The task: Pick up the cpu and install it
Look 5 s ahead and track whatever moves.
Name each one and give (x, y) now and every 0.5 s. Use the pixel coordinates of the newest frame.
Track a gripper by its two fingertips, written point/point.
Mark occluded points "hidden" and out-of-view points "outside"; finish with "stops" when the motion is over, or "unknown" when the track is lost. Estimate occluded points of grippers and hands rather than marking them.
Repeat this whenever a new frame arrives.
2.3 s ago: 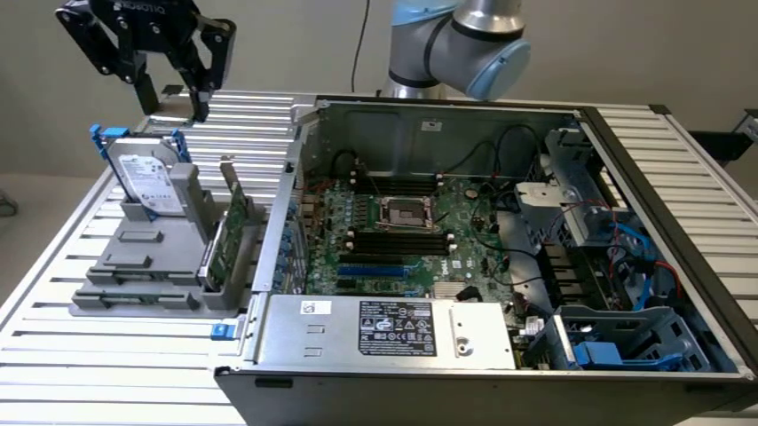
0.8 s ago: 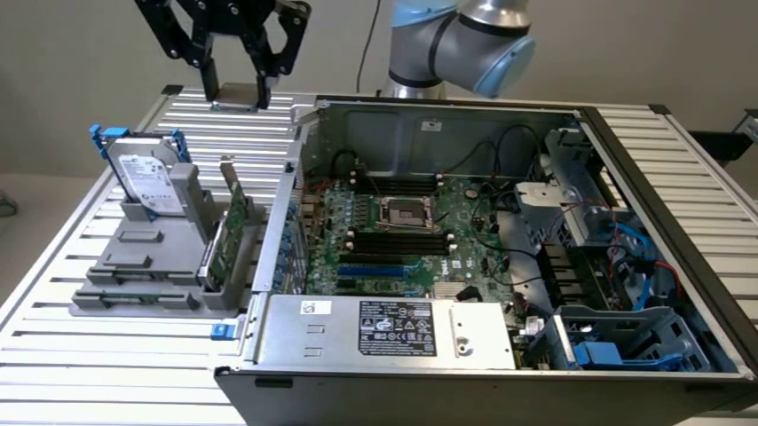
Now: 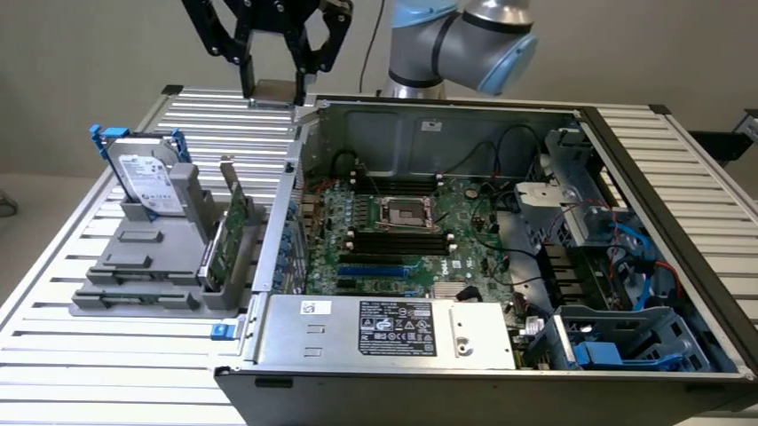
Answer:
silver CPU: (274, 93) (296, 94) (320, 94) (343, 96) (366, 98) (388, 100) (410, 100) (420, 103) stops
gripper: (297, 99)/(253, 93) (319, 99)/(275, 93) (342, 100)/(298, 94) (364, 102)/(321, 96) (386, 103)/(343, 97) (408, 105)/(365, 99) (430, 106)/(387, 101) (446, 108)/(404, 103) stops

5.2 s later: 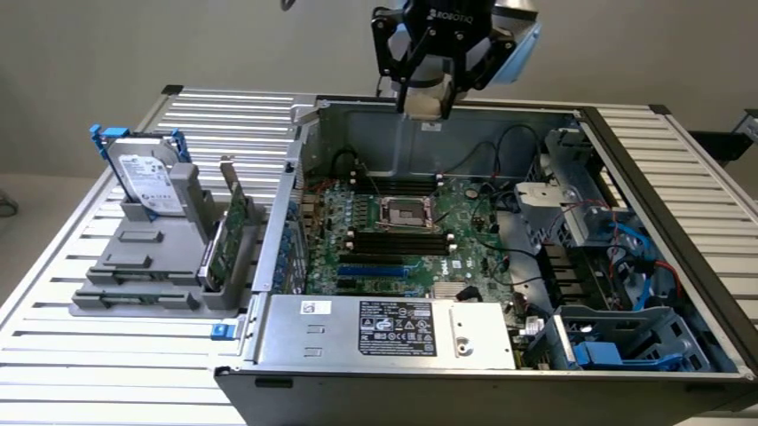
silver CPU: (423, 108) (423, 112) (423, 116) (424, 120) stops
gripper: (441, 112)/(402, 107) (440, 116)/(402, 111) (440, 121)/(403, 117) (441, 126)/(404, 121) (440, 128)/(405, 124) stops

